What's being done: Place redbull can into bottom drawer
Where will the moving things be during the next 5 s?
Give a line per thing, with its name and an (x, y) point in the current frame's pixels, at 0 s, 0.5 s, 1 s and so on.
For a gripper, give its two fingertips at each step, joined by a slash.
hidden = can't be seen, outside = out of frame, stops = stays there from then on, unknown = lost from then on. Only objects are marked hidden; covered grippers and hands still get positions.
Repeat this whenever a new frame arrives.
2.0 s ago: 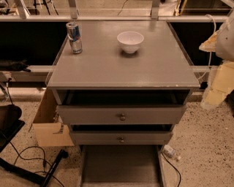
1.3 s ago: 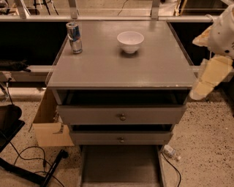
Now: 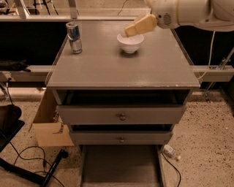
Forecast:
Red Bull can: (75, 38) (75, 38) (75, 38) (75, 38) (75, 38) (75, 38) (75, 38) (74, 38) (73, 38) (75, 36) (80, 31)
robot gripper with yellow fingers: (122, 33)/(140, 0) (111, 31)/(130, 0) (99, 30)/(120, 0) (78, 32)/(103, 2) (65, 31)/(90, 4) (57, 33)/(81, 10) (56, 38)/(79, 17) (57, 35)/(73, 20) (60, 32)/(67, 24) (63, 28)/(68, 23) (67, 22)/(73, 16)

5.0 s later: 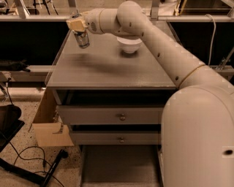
Red Bull can: (80, 31) (83, 21) (82, 28) (87, 69) (104, 114) (106, 134) (108, 136) (114, 139) (127, 149) (137, 157) (134, 158)
robot gripper with yellow fingers: (67, 22)/(73, 16) (68, 9)/(74, 4) (63, 15)/(71, 5) (68, 59)/(77, 48) (89, 107)/(97, 95) (94, 128)/(101, 117) (97, 129)/(104, 118) (104, 133)/(110, 123) (118, 146)/(122, 136) (127, 156)/(131, 145) (126, 158)/(129, 147)

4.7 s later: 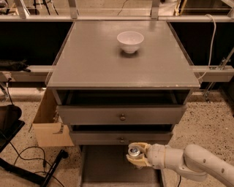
Red Bull can: (136, 157) (133, 159) (132, 161) (133, 163) (133, 166) (134, 167) (134, 168) (134, 168) stops
robot gripper with yellow fingers: (127, 156)/(131, 145) (125, 158)/(128, 148) (125, 161)/(128, 151) (127, 163)/(129, 154) (128, 166)/(131, 157) (129, 167)/(131, 159) (129, 168)/(132, 159) (129, 169)/(132, 158) (128, 172)/(133, 156) (129, 178)/(136, 153) (137, 182)/(143, 155)

